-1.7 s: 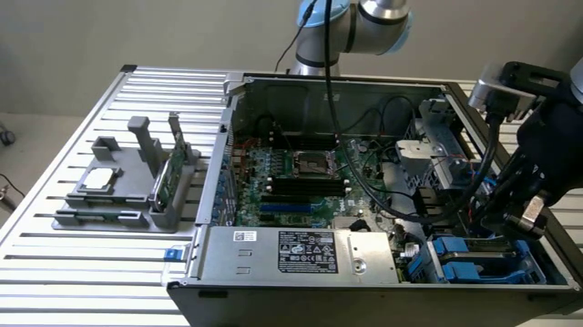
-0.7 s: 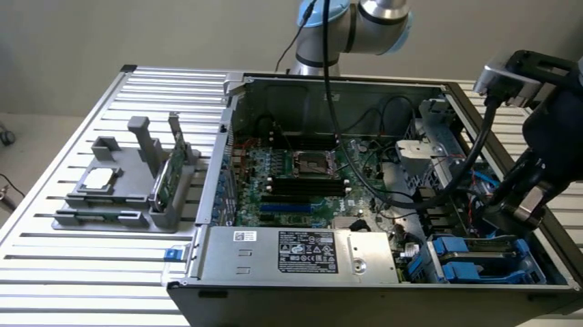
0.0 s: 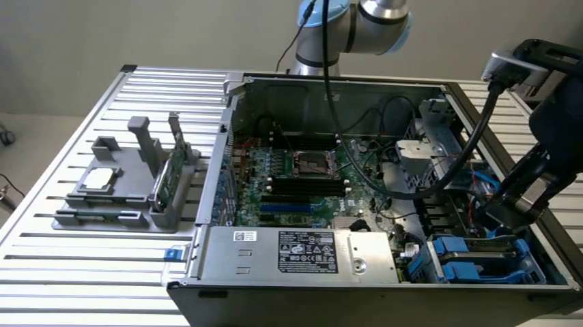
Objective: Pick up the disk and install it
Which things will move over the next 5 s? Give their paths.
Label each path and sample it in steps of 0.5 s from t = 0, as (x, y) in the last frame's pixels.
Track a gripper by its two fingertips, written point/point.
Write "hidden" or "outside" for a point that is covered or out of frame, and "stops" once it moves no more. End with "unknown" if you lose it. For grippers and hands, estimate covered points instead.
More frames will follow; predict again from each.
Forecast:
gripper: (486, 220)/(480, 228) (489, 217)/(483, 225) (491, 216)/(484, 223) (493, 216)/(485, 223) (494, 217)/(485, 222) (495, 217)/(485, 222) (496, 218)/(486, 221) (498, 218)/(486, 221) stops

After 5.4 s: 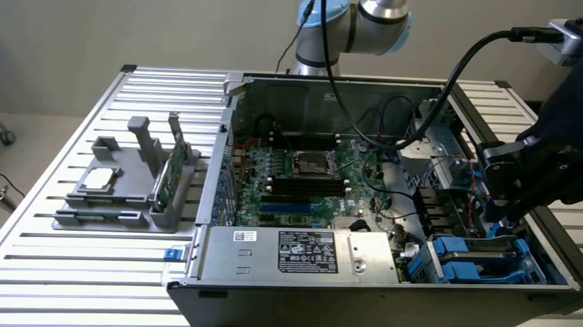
gripper: (501, 219)/(488, 219) (502, 219)/(488, 217) (501, 216)/(487, 214) (501, 210)/(488, 208) (510, 210)/(497, 207) (514, 210)/(500, 208) (515, 212)/(501, 208) (516, 215)/(502, 210) (514, 219)/(501, 214) (512, 224)/(499, 218) (510, 229)/(497, 222)

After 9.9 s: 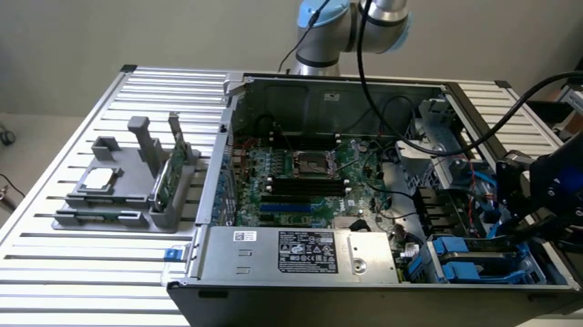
gripper: (509, 240)/(498, 231) (508, 240)/(498, 231) (503, 237)/(499, 233) (499, 237)/(494, 233) (497, 236)/(493, 231) (498, 233)/(494, 229) (496, 231)/(492, 227) (494, 229)/(490, 225) (487, 229)/(483, 225) (485, 230)/(481, 226) (488, 236)/(483, 232)

